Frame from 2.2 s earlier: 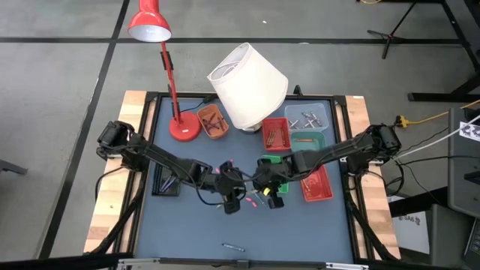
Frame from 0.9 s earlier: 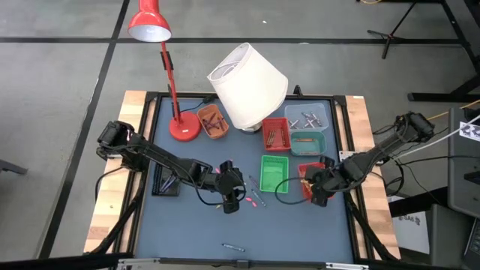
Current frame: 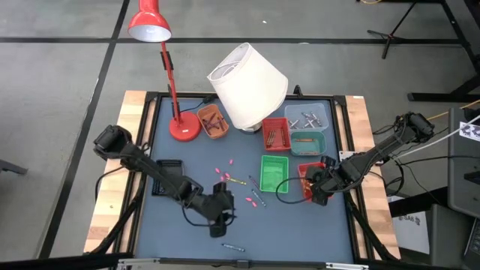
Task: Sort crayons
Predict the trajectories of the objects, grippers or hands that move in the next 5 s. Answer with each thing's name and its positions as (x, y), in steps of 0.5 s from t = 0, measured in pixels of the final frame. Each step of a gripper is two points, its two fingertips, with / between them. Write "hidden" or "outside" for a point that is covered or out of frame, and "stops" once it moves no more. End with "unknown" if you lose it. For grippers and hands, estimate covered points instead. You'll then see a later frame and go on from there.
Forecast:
grey-blue crayon: (233, 248) (233, 248) (233, 248) (233, 247) (235, 244) (241, 234) (261, 200) (271, 182) stops
robot's left gripper: (237, 211)/(237, 217) (233, 240)/(232, 246) (230, 245)/(229, 250) (230, 243)/(229, 248) (230, 244)/(230, 244) (236, 236)/(236, 236) (262, 196)/(262, 197) (268, 173)/(269, 174) (268, 169)/(269, 172) (267, 173)/(268, 178) (245, 190)/(245, 196)
robot's right gripper: (311, 185)/(313, 179) (311, 185)/(313, 179) (308, 187)/(310, 180) (308, 187)/(310, 180) (306, 188)/(308, 182) (305, 189)/(307, 183) (299, 187)/(301, 181) (288, 191)/(289, 184) (283, 194)/(284, 187) (273, 202)/(274, 195) (264, 210)/(264, 203)

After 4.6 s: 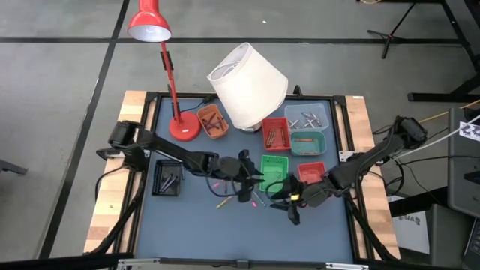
teal-blue crayon: (259, 198) (259, 198) (259, 198) (259, 198) (259, 198) (259, 198) (259, 198) (259, 198) (258, 200) (262, 208) (268, 201)
robot's left gripper: (265, 176)/(265, 181) (241, 193)/(240, 199) (235, 196)/(234, 201) (235, 196)/(234, 201) (235, 196)/(234, 201) (235, 194)/(235, 200) (235, 194)/(235, 200) (235, 194)/(235, 200) (229, 199)/(228, 204) (223, 203)/(223, 208) (224, 203)/(225, 208)
robot's right gripper: (271, 205)/(271, 199) (264, 211)/(264, 205) (266, 216)/(267, 208) (262, 213)/(264, 206) (260, 207)/(263, 201) (262, 205)/(265, 199) (263, 206)/(266, 200) (263, 204)/(265, 200) (264, 203)/(265, 202) (268, 214)/(268, 213) (271, 204)/(271, 203)

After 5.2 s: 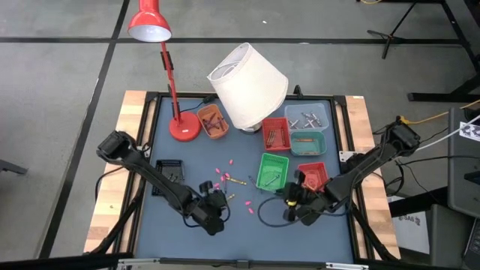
teal-blue crayon: (270, 193) (272, 178) stops
yellow crayon: (225, 201) (225, 201) (227, 203) (230, 204) (236, 205) (243, 207) (251, 208) (255, 206) (255, 206) (255, 206) (275, 195)
robot's left gripper: (224, 204)/(225, 209) (224, 204)/(225, 208) (224, 204)/(225, 208) (225, 203)/(226, 207) (230, 206)/(231, 207) (238, 208)/(238, 208) (251, 208)/(251, 209) (254, 206)/(254, 206) (254, 206)/(254, 206) (255, 204)/(255, 207) (253, 202)/(254, 208)
robot's right gripper: (275, 193)/(275, 192) (278, 178)/(279, 177) (277, 179)/(279, 174) (273, 185)/(276, 179) (266, 197)/(267, 190) (267, 202)/(267, 195) (263, 209)/(262, 202) (260, 210)/(260, 202) (260, 206)/(260, 205) (260, 204)/(260, 204) (276, 195)/(276, 194)

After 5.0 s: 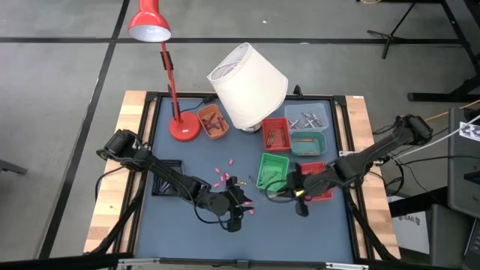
yellow crayon: (275, 195) (306, 187) (312, 187) (313, 187) (313, 187) hidden hidden hidden hidden hidden hidden
yellow crayon: (237, 181) (237, 181) (237, 181) hidden hidden hidden hidden hidden (264, 190) stops
robot's left gripper: (253, 202)/(254, 208) (253, 202)/(254, 208) (254, 196)/(255, 201) (246, 184)/(247, 189) (244, 181)/(245, 186) (243, 184)/(244, 187) (244, 185)/(244, 186) (246, 195)/(246, 195) (266, 193)/(266, 193) (269, 189)/(269, 189) (270, 187)/(270, 187)
robot's right gripper: (276, 195)/(276, 194) (310, 187)/(310, 186) (318, 184)/(319, 182) (317, 186)/(318, 180) (311, 189)/(312, 183) (301, 194)/(302, 188) (297, 193)/(297, 187) (292, 193)/(293, 187) (276, 201)/(277, 195) (262, 195)/(262, 188) (258, 195)/(259, 188)

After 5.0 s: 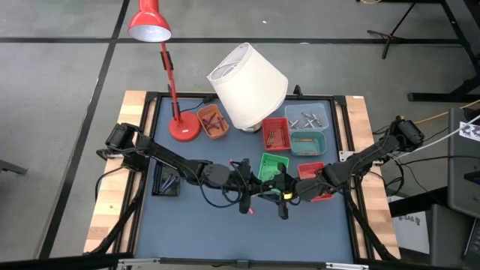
yellow crayon: (266, 190) (266, 190) (270, 190) (274, 191) (296, 185) (308, 181) (309, 180) (309, 179) hidden hidden hidden
robot's left gripper: (270, 187)/(270, 187) (270, 187)/(270, 187) (270, 186)/(270, 189) (270, 185)/(270, 189) (266, 186)/(267, 191) (258, 188)/(259, 192) (234, 185)/(235, 189) (226, 184)/(228, 186) (222, 185)/(225, 188) stops
robot's right gripper: (258, 195)/(259, 188) (258, 194)/(258, 189) (258, 192)/(259, 191) (268, 193)/(268, 191) (298, 181)/(298, 179) (311, 180)/(311, 178) (310, 181)/(312, 177) (307, 180)/(308, 176) (301, 183)/(303, 178) (297, 185)/(298, 181) (294, 179)/(295, 175)

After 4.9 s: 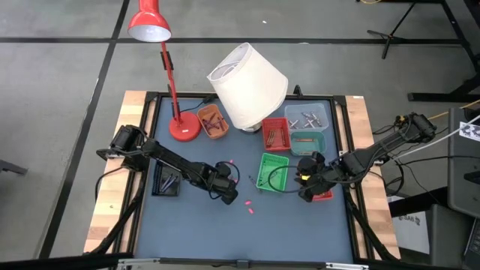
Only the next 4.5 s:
robot's left gripper: (224, 186)/(224, 186) (228, 186)/(228, 186) (221, 158)/(221, 158) (215, 131)/(215, 131) (211, 123)/(213, 124) (212, 123)/(215, 124) (217, 133)/(220, 135) (230, 153)/(233, 155) (255, 174)/(256, 177) (268, 181)/(268, 184)
robot's right gripper: (294, 179)/(296, 175) (293, 176)/(294, 171) (293, 174)/(295, 170) (288, 180)/(290, 175) (286, 179)/(286, 174) (292, 169)/(291, 163) (290, 162)/(289, 157) (297, 162)/(296, 157) (305, 158)/(304, 153) (304, 159)/(303, 154)

